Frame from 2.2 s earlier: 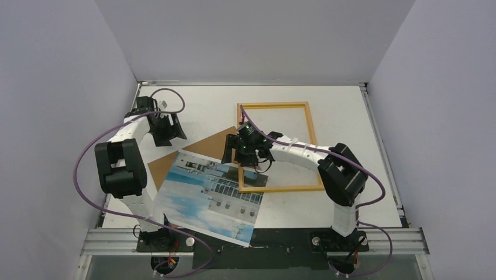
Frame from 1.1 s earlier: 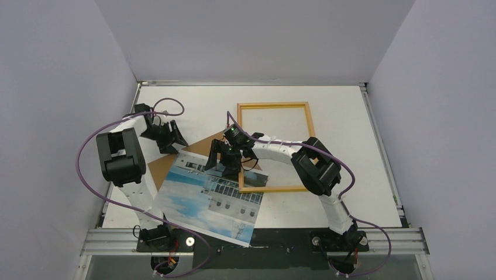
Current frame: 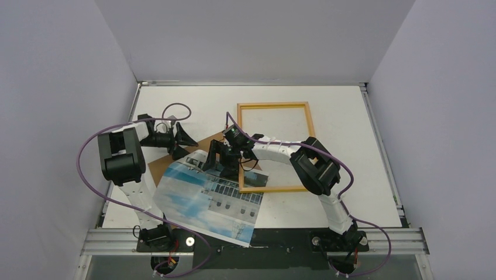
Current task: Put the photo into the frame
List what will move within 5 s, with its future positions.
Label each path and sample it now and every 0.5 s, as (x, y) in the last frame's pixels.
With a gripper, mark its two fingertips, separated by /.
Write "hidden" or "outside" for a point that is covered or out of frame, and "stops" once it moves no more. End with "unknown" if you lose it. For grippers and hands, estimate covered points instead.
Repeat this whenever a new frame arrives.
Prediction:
photo of building and sky: (211, 196) (210, 196) (210, 195) (210, 195) (202, 184) (189, 156) (184, 134) (174, 126) (171, 123) (165, 119) (165, 117)
robot's left gripper: (194, 155)/(198, 145) (186, 162)/(194, 152) (184, 170)/(192, 160) (184, 157)/(186, 156) (178, 150)/(178, 150) (158, 119)/(158, 119) (150, 95)/(150, 95) (146, 89)/(146, 89) (143, 89)/(143, 89) (142, 90)/(142, 90) (142, 96)/(146, 82)
robot's right gripper: (204, 171)/(219, 176) (204, 171)/(219, 176) (205, 171)/(219, 176) (205, 170)/(218, 176) (204, 168)/(218, 172) (216, 130)/(233, 131) (202, 138)/(219, 127) (193, 171)/(204, 148) (184, 169)/(196, 151) (183, 151)/(186, 148) (194, 137)/(194, 137)

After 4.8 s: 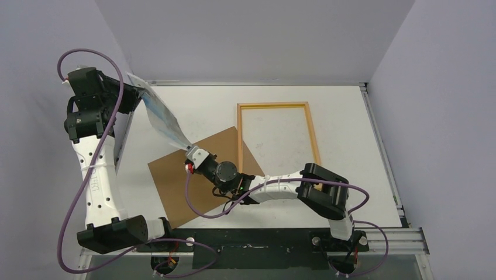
photo of building and sky: (162, 117) (174, 114) (197, 99) (235, 115) (268, 133) (277, 146) stops
robot's left gripper: (143, 92)/(144, 89) (143, 83)/(150, 68) (139, 64)/(151, 52) (144, 69)/(156, 58) (172, 95)/(184, 85) (206, 117)/(218, 109) (222, 128)/(232, 121) (227, 132)/(238, 126) stops
robot's right gripper: (187, 146)/(187, 146) (203, 122)/(203, 122) (222, 112)/(222, 112) (255, 89)/(255, 89) (289, 114)/(289, 114) (305, 135)/(305, 135) (304, 131)/(304, 131) (297, 132)/(298, 132) (295, 131)/(297, 132) (295, 130)/(304, 132) (308, 122)/(325, 124)

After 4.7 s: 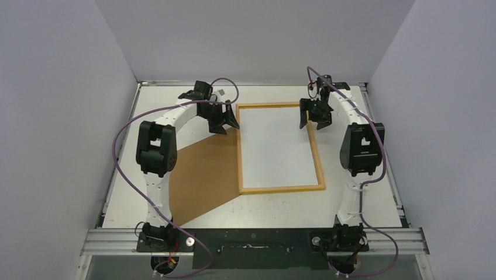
photo of building and sky: (277, 146) (277, 146) (277, 146) (285, 146) (293, 146) (298, 145) (299, 144) (309, 140) stops
wooden picture frame: (277, 145) (277, 145) (278, 145) (285, 145) (293, 145) (298, 145) (299, 143) (309, 139) stops
brown backing board: (205, 174) (205, 174) (206, 174) (212, 172) (218, 171) (222, 169) (222, 169) (222, 169) (218, 169) stops
robot's left gripper: (228, 133)/(239, 127) (228, 139)/(239, 134) (239, 147)/(246, 144) (249, 144)/(254, 141) (251, 145)/(257, 140) (203, 157)/(211, 151) (196, 171)/(202, 166) (190, 169)/(196, 163) (180, 168)/(190, 158) (162, 176)/(179, 162) (164, 187)/(180, 173)
robot's right gripper: (302, 127)/(316, 129) (306, 129)/(323, 131) (292, 135)/(308, 140) (285, 138)/(300, 143) (276, 141)/(291, 145) (232, 164)/(246, 165) (244, 164)/(258, 165) (259, 157)/(274, 158) (257, 153)/(272, 154) (248, 156)/(264, 155) (248, 155)/(264, 156)

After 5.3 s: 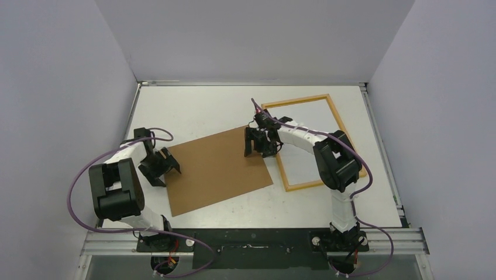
brown backing board: (217, 169) (222, 161) (234, 156) (244, 159) (246, 160) (246, 160) (246, 160) (247, 159) (248, 155) (247, 149) (249, 146)
robot's left gripper: (168, 185)/(181, 174) (176, 181)/(185, 172) (193, 182)/(202, 172) (202, 184)/(210, 174) (204, 182)/(212, 172) (191, 173)/(206, 162) (204, 135)/(218, 130) (216, 138)/(227, 133) (217, 137)/(227, 132) (218, 134)/(228, 130) (236, 117)/(253, 125)
robot's right gripper: (245, 156)/(260, 157) (247, 139)/(262, 142) (258, 127)/(273, 130) (270, 131)/(284, 135) (293, 137)/(308, 144) (300, 155)/(313, 165) (295, 156)/(305, 168) (293, 153)/(300, 163) (294, 152)/(296, 156) (295, 137)/(295, 138) (297, 129)/(297, 130)

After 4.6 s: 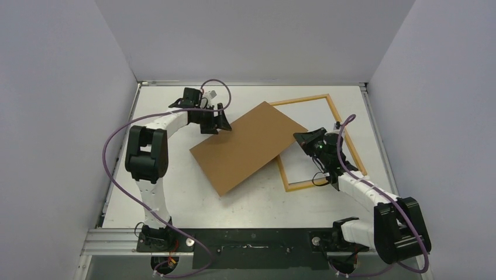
brown backing board: (247, 147) (249, 146) (251, 149) (252, 152) (253, 151) (253, 150) (249, 145) (229, 135) (208, 125) stops
robot's left gripper: (220, 132)/(232, 129) (237, 113)/(254, 124) (250, 133)/(264, 149) (262, 138)/(273, 156) (263, 147)/(271, 161) (259, 154)/(260, 157) (256, 148)/(256, 148) (241, 125)/(241, 125) (208, 104)/(208, 104) (203, 102)/(203, 102) (204, 103)/(204, 103)
robot's right gripper: (295, 135)/(295, 135) (297, 128)/(297, 128) (298, 131)/(298, 131) (297, 134)/(298, 134) (296, 134)/(296, 134) (295, 134)/(295, 134) (291, 121)/(296, 138) (304, 96)/(311, 112) (283, 120)/(295, 127) (268, 148)/(278, 147) (271, 154)/(279, 152)

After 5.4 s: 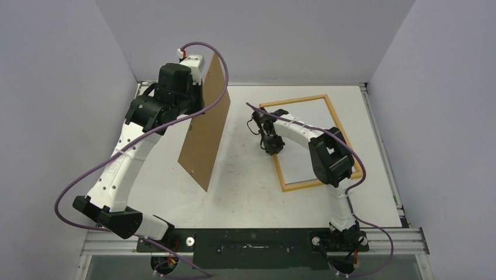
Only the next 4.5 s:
photo of building and sky: (307, 141) (293, 144) (279, 147) (267, 149) stops
wooden picture frame: (307, 140) (293, 143) (279, 146) (267, 149) stops
brown backing board: (205, 124) (200, 120) (195, 117) (197, 113) (231, 93) (254, 69) (253, 58) (248, 56) (249, 78) (251, 102)
robot's left gripper: (204, 103)/(204, 103) (193, 101)/(193, 101) (186, 99)/(186, 99) (190, 95)/(190, 95) (226, 80)/(226, 80) (229, 46)/(229, 46) (219, 33)/(219, 33) (207, 31)/(207, 31) (206, 57)/(208, 53) (192, 95)/(199, 84)
robot's right gripper: (272, 154)/(274, 153) (251, 157)/(253, 156) (226, 154)/(231, 155) (232, 145)/(243, 148) (271, 93)/(285, 102) (297, 82)/(309, 92) (286, 71)/(290, 76) (285, 71)/(285, 72) (282, 75)/(282, 75) (278, 99)/(278, 99)

